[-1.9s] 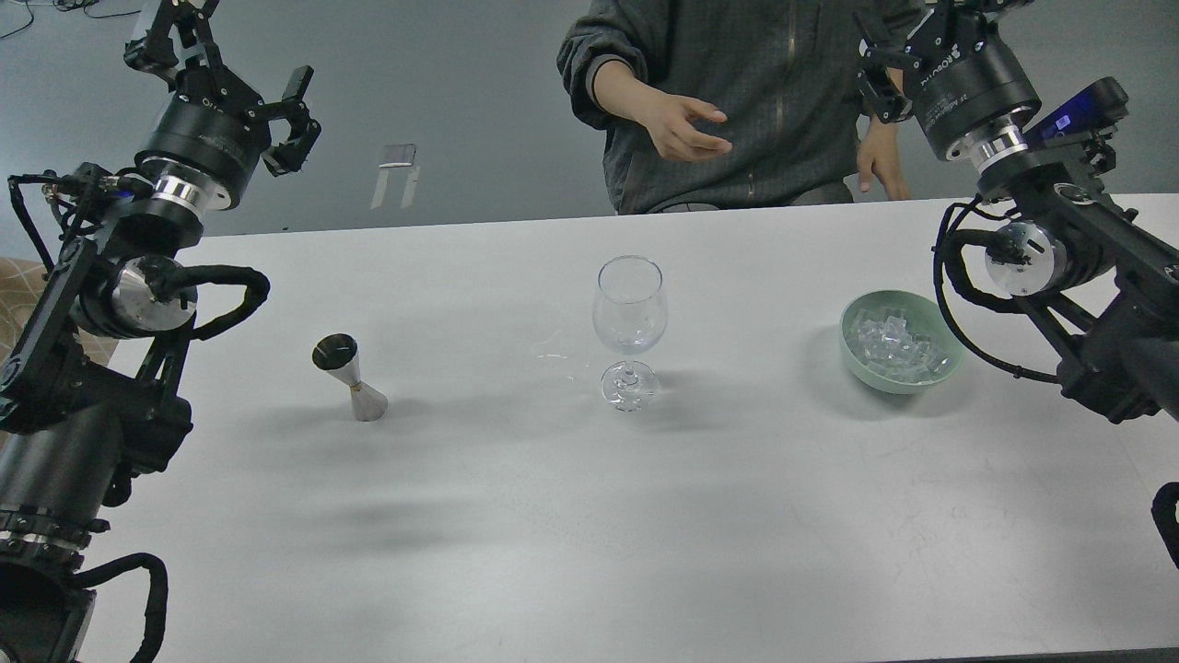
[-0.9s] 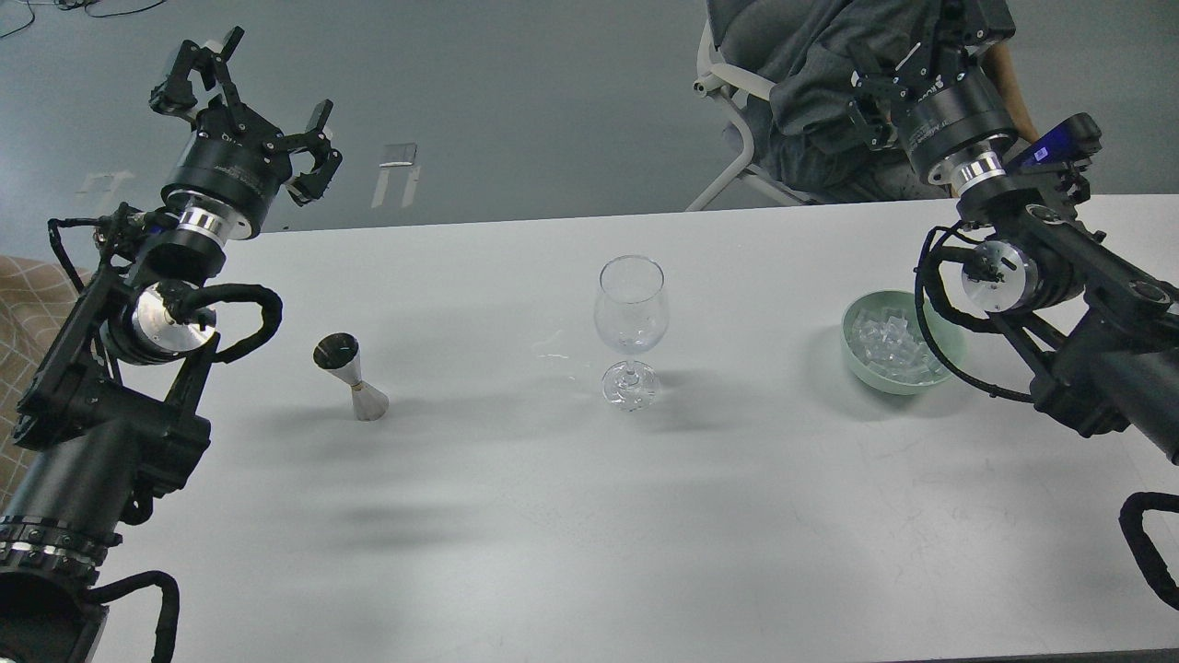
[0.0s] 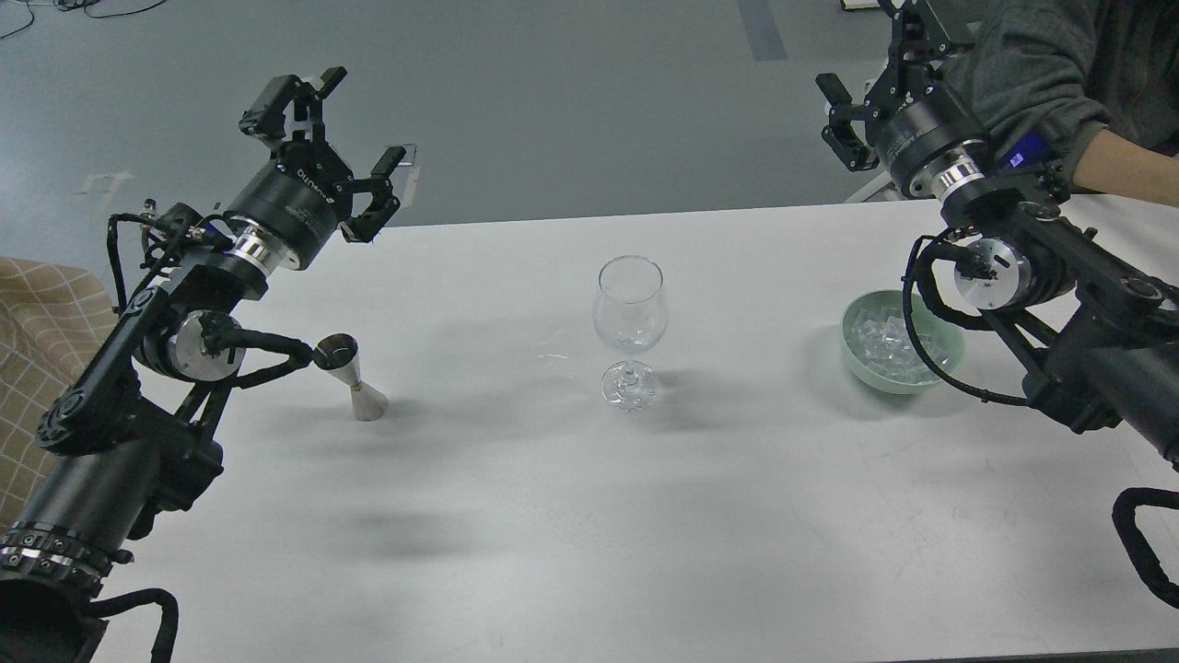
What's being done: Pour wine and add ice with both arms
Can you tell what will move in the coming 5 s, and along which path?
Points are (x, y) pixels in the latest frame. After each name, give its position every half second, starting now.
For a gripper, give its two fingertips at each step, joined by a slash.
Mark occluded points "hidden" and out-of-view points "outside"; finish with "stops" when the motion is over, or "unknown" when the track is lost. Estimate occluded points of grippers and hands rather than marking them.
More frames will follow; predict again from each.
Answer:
metal jigger: (350, 378) (350, 378) (350, 378) (350, 378) (350, 378) (350, 378) (350, 378) (351, 377) (357, 375) (364, 373) (383, 345)
robot's left gripper: (338, 72)/(396, 146) (330, 38)/(387, 116) (281, 33)/(359, 111) (240, 184)/(319, 251) (255, 364)/(329, 409) (299, 379)/(364, 418) (298, 361)/(356, 393) (329, 356)/(385, 391) (346, 348)/(384, 372) (371, 350)/(382, 357) (390, 334)/(392, 335)
robot's right gripper: outside/(824, 77) (871, 3)/(821, 84) (875, 1)/(824, 82) (876, 4)/(825, 85) (872, 16)/(822, 96) (874, 22)/(825, 101) (870, 31)/(822, 108) (871, 38)/(824, 115) (866, 47)/(821, 123) stops

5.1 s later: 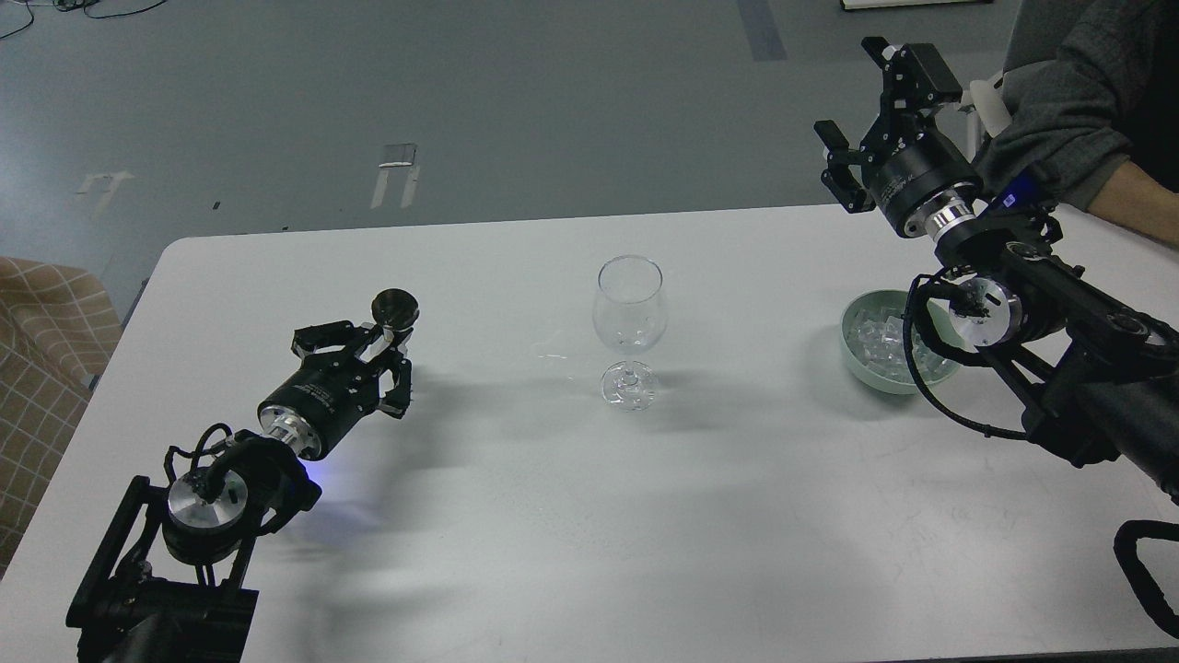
metal jigger: (389, 337) (427, 293) (457, 242) (478, 231) (500, 221) (519, 227) (542, 234) (554, 234) (565, 237) stops
robot's left gripper: (397, 320)/(399, 322) (439, 285)/(441, 287) (466, 235)/(468, 237) (488, 222)/(490, 224) (509, 213)/(511, 215) (520, 221)/(523, 223) (551, 232)/(554, 235) (558, 229)/(560, 231) (577, 234)/(579, 237) stops
robot's right gripper: (867, 48)/(821, 124) (865, 51)/(821, 127) (865, 55)/(820, 131) (863, 54)/(818, 130) (865, 53)/(821, 129) (860, 54)/(816, 130) (860, 61)/(816, 136) (858, 67)/(815, 142) stops

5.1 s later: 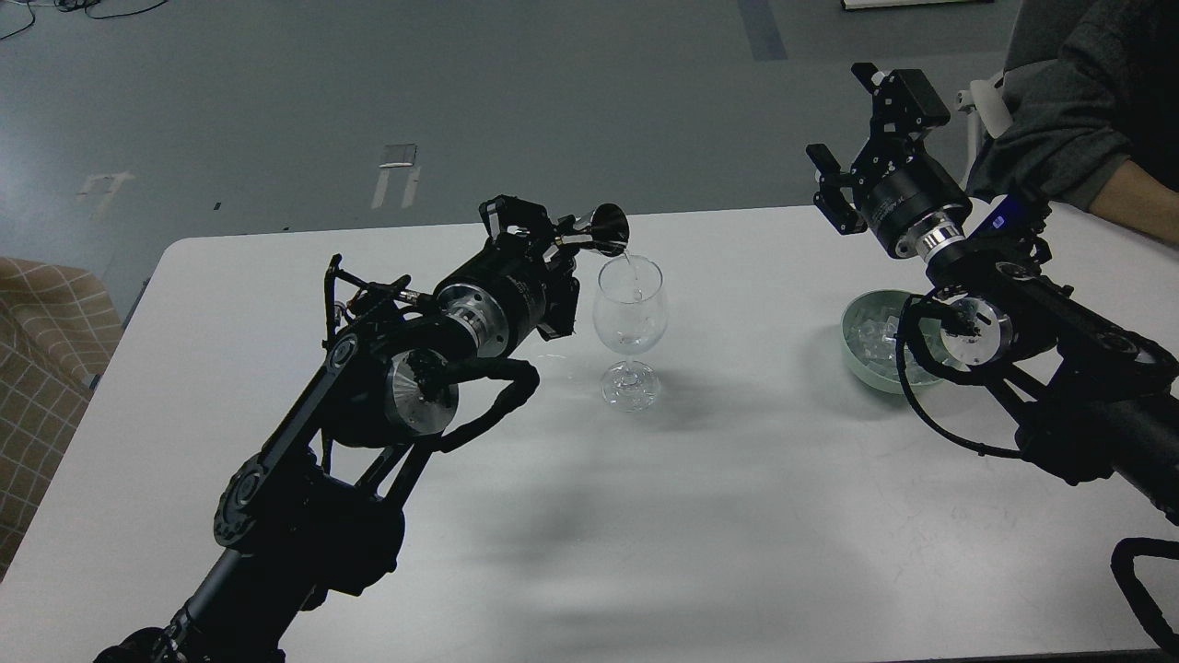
metal jigger: (575, 234) (575, 233) (578, 230) (580, 225) (582, 217) (571, 202) (468, 181) (365, 239) (328, 308) (325, 334) (323, 358)
robot's left gripper: (569, 225)/(571, 228) (568, 223)/(569, 226) (572, 220)/(573, 224) (560, 212)/(560, 216) (581, 200)/(580, 204) (579, 194)/(578, 199) (454, 121)/(458, 126) (371, 281)/(377, 284) (323, 315)/(333, 318) (311, 343)/(327, 348) (306, 349)/(338, 359)

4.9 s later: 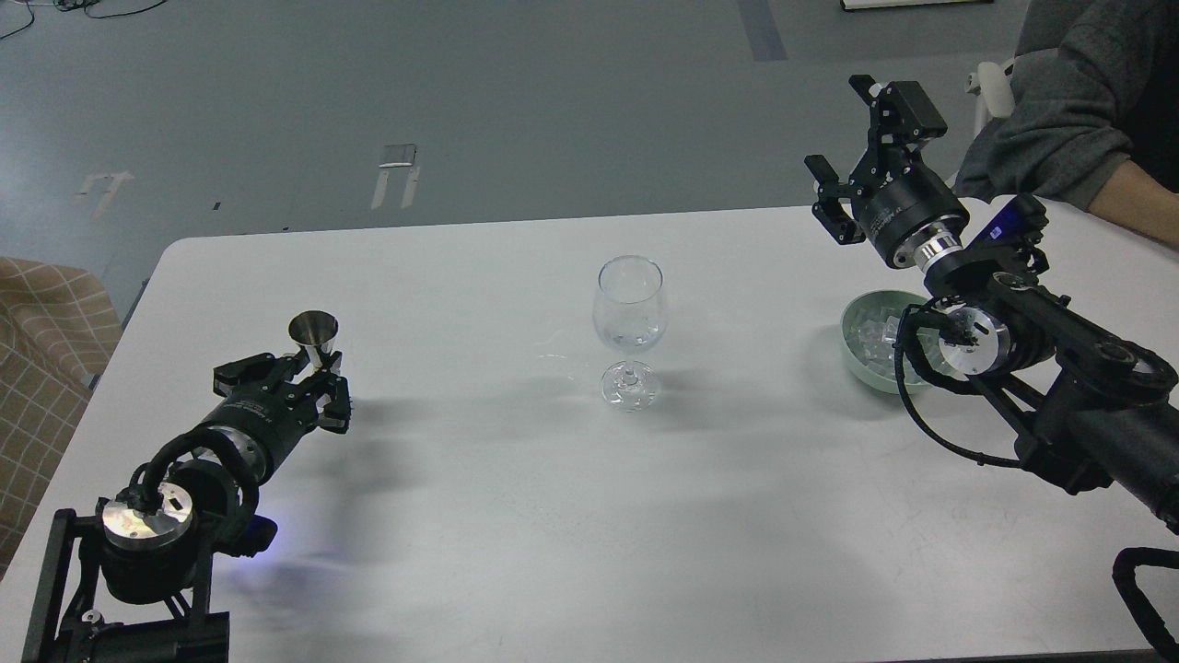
robot's left gripper: (308, 347)/(335, 356) (308, 350)/(344, 363) (288, 351)/(358, 375) (285, 376)/(359, 401) (176, 365)/(262, 393) (16, 132)/(120, 203) (187, 15)/(250, 96) outside/(313, 66) (295, 26)/(363, 101) stops
robot's right gripper: (854, 85)/(812, 158) (854, 84)/(812, 157) (853, 85)/(811, 158) (852, 88)/(811, 160) (853, 86)/(812, 159) (872, 65)/(830, 141) (911, 59)/(881, 137) (980, 93)/(990, 152) (946, 265)/(1009, 245) (881, 324)/(938, 301) (881, 333)/(918, 319)

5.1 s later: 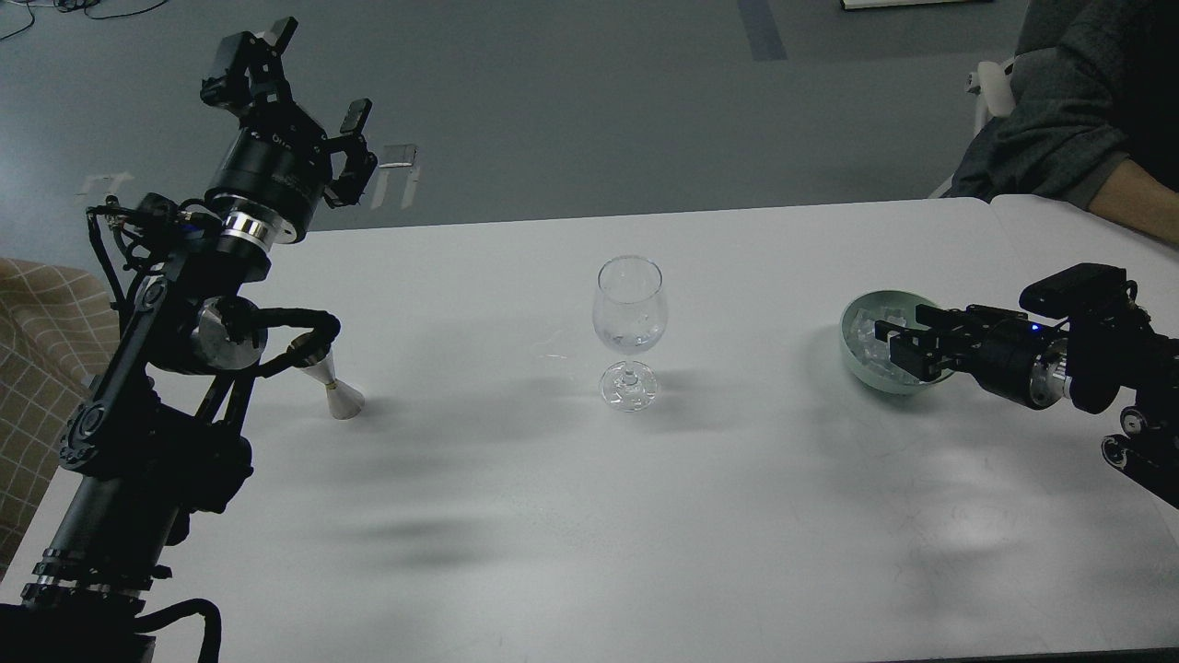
clear ice cube: (890, 326) (890, 326) (904, 306) (946, 194) (840, 38) (713, 145) (627, 243) (631, 282) (633, 323) (630, 335) (630, 335)
robot's left gripper: (289, 23)/(360, 97) (286, 22)/(357, 96) (286, 22)/(358, 96) (286, 20)/(358, 94) (289, 17)/(361, 91) (289, 18)/(361, 92) (289, 19)/(361, 93) (287, 19)/(360, 93) (285, 18)/(357, 92) (286, 6)/(359, 82) (315, 7)/(381, 84)
robot's right gripper: (878, 335)/(914, 321) (878, 339)/(906, 328) (885, 335)/(886, 335) (957, 204)/(959, 203) (808, 63)/(810, 61) (644, 222)/(645, 220) (632, 260)/(634, 255) (624, 276)/(637, 253) (619, 284)/(643, 243) outside outside

